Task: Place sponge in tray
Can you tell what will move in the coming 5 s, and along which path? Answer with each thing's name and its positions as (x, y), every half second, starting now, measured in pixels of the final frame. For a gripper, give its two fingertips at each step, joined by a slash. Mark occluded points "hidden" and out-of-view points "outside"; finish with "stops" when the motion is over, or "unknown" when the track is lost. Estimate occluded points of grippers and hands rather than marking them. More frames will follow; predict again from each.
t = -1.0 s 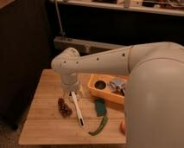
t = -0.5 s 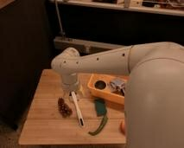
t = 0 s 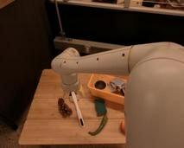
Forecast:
robot's right gripper: (64, 97)/(82, 95) (64, 97)/(82, 95) (64, 97)/(82, 95) (74, 96)/(92, 95) (91, 100)/(110, 98) (91, 101)/(109, 99) (91, 109)/(107, 106) (90, 112)/(104, 107) (90, 111)/(104, 106) (93, 107)/(107, 102) (93, 109)/(108, 105)

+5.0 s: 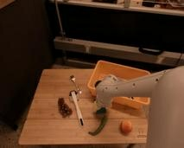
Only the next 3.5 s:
green sponge: (100, 106) (100, 106) (97, 103) (103, 94) (110, 84) (117, 75) (123, 80) (130, 86)
robot's right gripper: (93, 109)/(108, 105) (95, 109)/(105, 107) (96, 105)/(97, 105) (87, 96)/(88, 96) (96, 79)/(97, 78) (118, 77)/(119, 77) (127, 85)/(136, 87) (122, 84)/(140, 88)

